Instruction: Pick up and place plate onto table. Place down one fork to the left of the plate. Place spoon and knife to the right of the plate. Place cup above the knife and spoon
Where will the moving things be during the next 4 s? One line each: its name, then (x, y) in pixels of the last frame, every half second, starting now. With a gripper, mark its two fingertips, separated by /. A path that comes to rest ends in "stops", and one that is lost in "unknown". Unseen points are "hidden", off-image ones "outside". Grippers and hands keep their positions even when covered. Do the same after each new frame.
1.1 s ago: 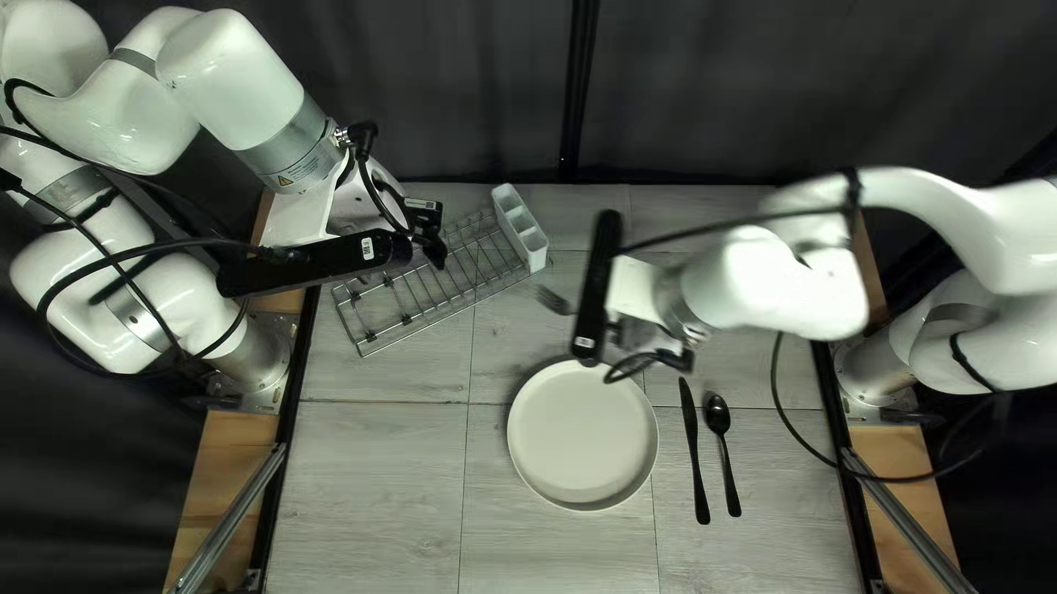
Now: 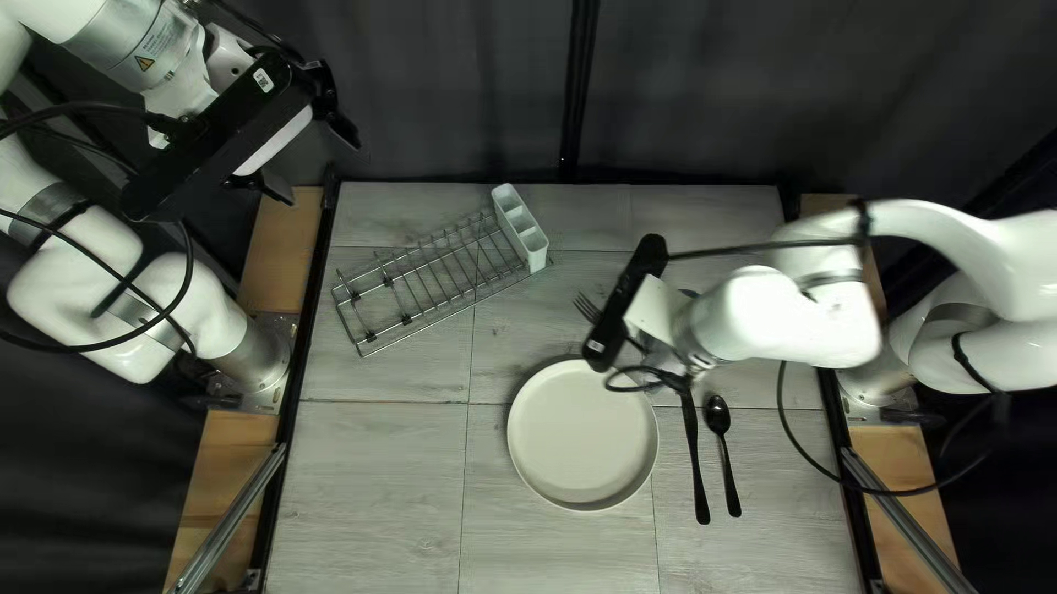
dark metal fork: (623, 335) hidden hidden hidden hidden hidden (476, 444) stops
robot's right gripper: (655, 359)/(655, 359) (605, 397)/(605, 397) (552, 449)/(552, 449) (530, 466)/(530, 466) (487, 491)/(487, 491) (472, 493)/(472, 493) (445, 483)/(501, 485) (479, 473)/(541, 456) (630, 534)/(672, 469)

